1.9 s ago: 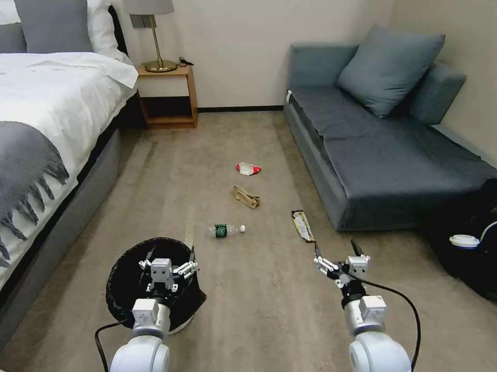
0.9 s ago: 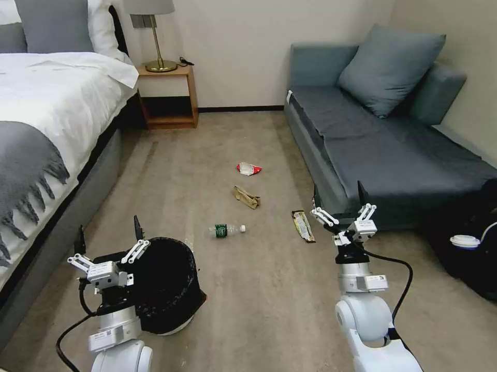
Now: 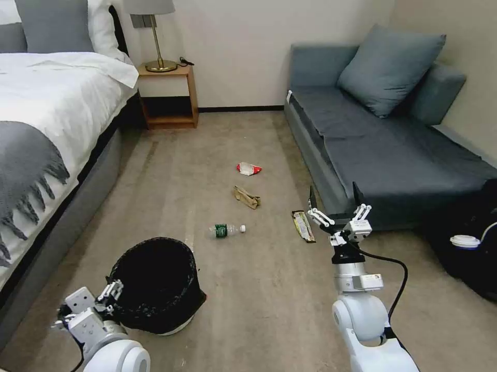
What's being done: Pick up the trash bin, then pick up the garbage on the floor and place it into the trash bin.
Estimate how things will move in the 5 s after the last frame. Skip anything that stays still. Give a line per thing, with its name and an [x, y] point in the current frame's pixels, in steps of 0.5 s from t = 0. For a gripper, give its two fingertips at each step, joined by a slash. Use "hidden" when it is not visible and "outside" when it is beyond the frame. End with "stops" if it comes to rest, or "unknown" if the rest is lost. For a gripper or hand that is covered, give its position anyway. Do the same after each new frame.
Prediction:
trash bin with black liner: [155, 285] [155, 285] [155, 285] [155, 285] [141, 268] [138, 236] [133, 243] [133, 247] stops
yellow and silver snack wrapper: [303, 226] [303, 226] [303, 226] [303, 226] [303, 226] [303, 226] [303, 226] [303, 227] [304, 230] [306, 238] [308, 248]
clear plastic bottle with green label: [227, 230] [227, 230] [227, 230] [227, 230] [227, 230] [227, 230] [227, 230] [227, 230] [227, 233] [226, 242] [225, 253]
crumpled brown paper bag: [246, 198] [246, 198] [246, 198] [246, 198] [246, 198] [246, 198] [246, 198] [246, 198] [247, 200] [247, 206] [247, 215]
robot's left gripper: [63, 305]/[105, 276] [104, 310]/[137, 284] [114, 313]/[137, 293] [127, 306]/[133, 301] [116, 294]/[116, 294] [88, 244]/[89, 244] [86, 256]/[87, 256] [90, 258]/[90, 257] stops

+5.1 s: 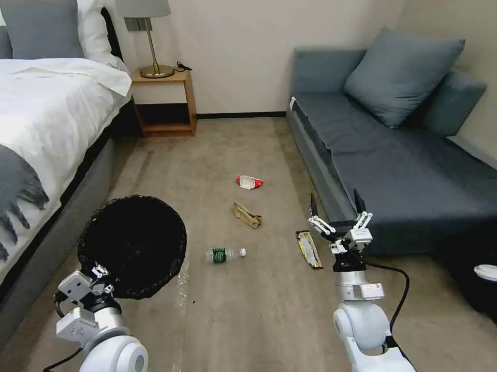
yellow and silver snack wrapper: [309, 250] [313, 265] [317, 282] [320, 299] [320, 299] [320, 299] [320, 299] [320, 299] [319, 299] [319, 298] [311, 287]
clear plastic bottle with green label: [225, 255] [224, 270] [223, 290] [221, 308] stops
crumpled brown paper bag: [247, 216] [247, 228] [248, 241] [248, 254] stops
robot's left gripper: [90, 259]/[90, 259] [89, 260]/[89, 259] [90, 259]/[90, 259] [91, 259]/[91, 259] [91, 262]/[91, 262] [91, 266]/[91, 266] [91, 268]/[91, 268] [89, 268]/[89, 268] stops
robot's right gripper: [356, 192]/[314, 195] [356, 192]/[314, 195] [354, 190]/[313, 194] [353, 189]/[312, 192] [342, 194]/[304, 200] [324, 241]/[295, 250] [327, 269]/[301, 275] [330, 280]/[304, 284] [331, 287]/[306, 291] [331, 292]/[309, 294] [323, 293]/[316, 294]

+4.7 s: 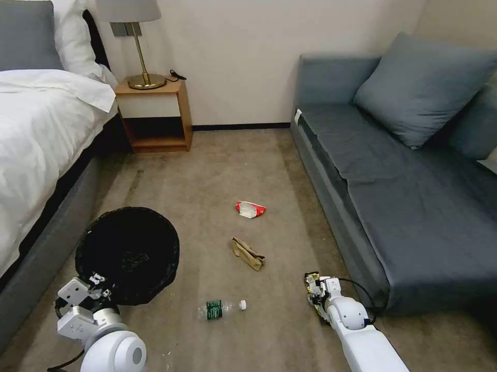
yellow and silver snack wrapper: [318, 298] [305, 279] [292, 260] [251, 245] [179, 245] [143, 252] [138, 249] [132, 246] [132, 258] [134, 281] [131, 280]
robot's left gripper: [87, 270]/[88, 270] [86, 270]/[86, 270] [86, 271]/[86, 271] [88, 273]/[88, 273] [89, 277]/[89, 277] [92, 280]/[93, 280] [92, 280]/[92, 280] [89, 280]/[89, 280] [89, 280]/[89, 280] [87, 280]/[88, 280] [81, 280]/[81, 280]
robot's right gripper: [328, 292]/[312, 294] [321, 293]/[320, 293] [314, 273]/[314, 273] [249, 228]/[249, 228] [171, 240]/[171, 240] [131, 254]/[130, 254] [114, 250]/[114, 250] [129, 244]/[129, 244] [134, 239]/[124, 254] [142, 234]/[123, 266] [181, 194]/[160, 221]

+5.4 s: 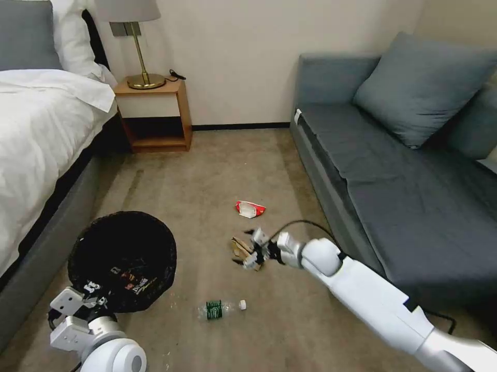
clear plastic bottle with green label: [221, 309] [221, 309] [221, 309] [221, 309] [221, 308] [218, 302] [199, 272] [180, 241] [164, 235] [149, 245] [134, 255]
robot's right gripper: [243, 228]/[230, 254] [233, 276]/[226, 307] [222, 294]/[218, 325] [223, 290]/[219, 320] [225, 294]/[222, 317] [225, 300]/[224, 312] [250, 250]/[247, 259] [228, 208]/[222, 218] [136, 242]/[130, 258] [128, 237]/[123, 250] [138, 231]/[129, 256]

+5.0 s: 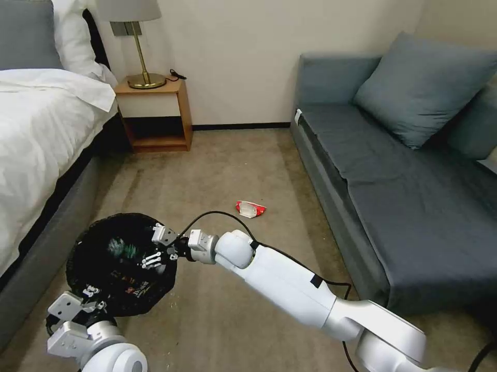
clear plastic bottle with green label: [134, 255] [130, 272] stops
crumpled brown paper bag: hidden [248, 254] [248, 254] [248, 254] [248, 254] [248, 254] [247, 254] [247, 256] [248, 255] [254, 250] [257, 248]
robot's right gripper: [138, 231]/[129, 256] [142, 214]/[127, 251] [223, 184]/[204, 207] [248, 217]/[232, 237] [258, 243]/[244, 263] [260, 249]/[248, 269] [256, 254]/[250, 263] [254, 260]/[254, 262] [256, 259]/[254, 261] [262, 253]/[254, 265] [266, 252]/[254, 270]

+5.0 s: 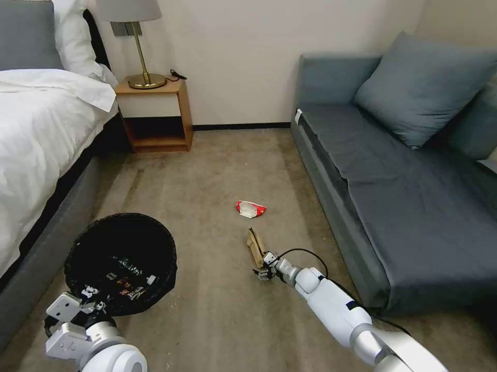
crumpled brown paper bag: [257, 248] [253, 251] [251, 245] [232, 214] [178, 213] [125, 261] [134, 263] [134, 281] [135, 281] [137, 280] [139, 280]
robot's right gripper: [266, 252]/[254, 270] [261, 257]/[257, 264] [260, 259]/[259, 261] [247, 217]/[245, 218] [188, 229]/[186, 231] [142, 272]/[141, 274] [154, 257]/[149, 267] [158, 235]/[144, 265] [260, 170]/[231, 188] [305, 219]/[273, 223] [306, 225]/[273, 229]

